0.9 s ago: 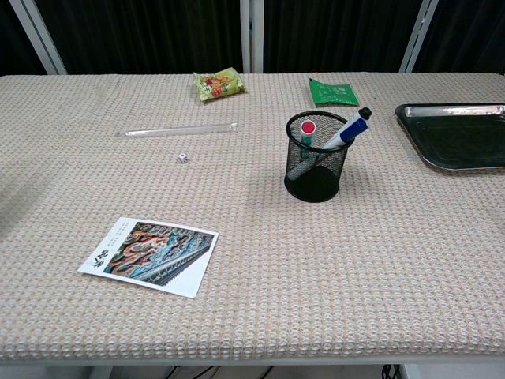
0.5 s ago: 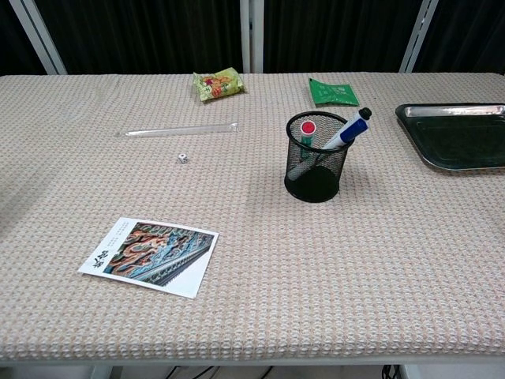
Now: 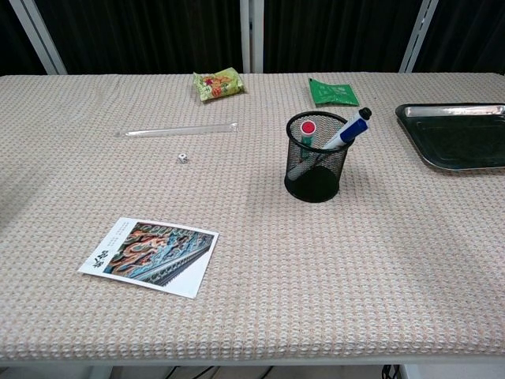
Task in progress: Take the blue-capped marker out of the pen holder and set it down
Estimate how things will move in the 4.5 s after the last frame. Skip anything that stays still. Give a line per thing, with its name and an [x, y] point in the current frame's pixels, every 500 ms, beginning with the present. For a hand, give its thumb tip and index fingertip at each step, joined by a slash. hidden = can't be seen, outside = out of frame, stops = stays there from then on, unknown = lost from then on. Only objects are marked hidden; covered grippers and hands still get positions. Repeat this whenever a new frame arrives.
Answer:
blue-capped white marker: [328, 149] [328, 149] [328, 149] [327, 148] [329, 150] [331, 137] [407, 35] [399, 79] [392, 151] [389, 170]
green marker with red end: [306, 145] [306, 145] [306, 145] [305, 144] [307, 146] [298, 131] [333, 129] [336, 139] stops
white marker with black end: [337, 141] [337, 141] [337, 141] [337, 141] [338, 142] [334, 145] [331, 141] [327, 148] stops
right robot hand: outside [398, 144]/[347, 57] [365, 145]/[339, 107] [359, 133]/[346, 114] [362, 138]/[353, 122] [362, 126]/[354, 111] [458, 23]/[453, 3] [437, 70]/[436, 23] [441, 120]/[414, 23] outside

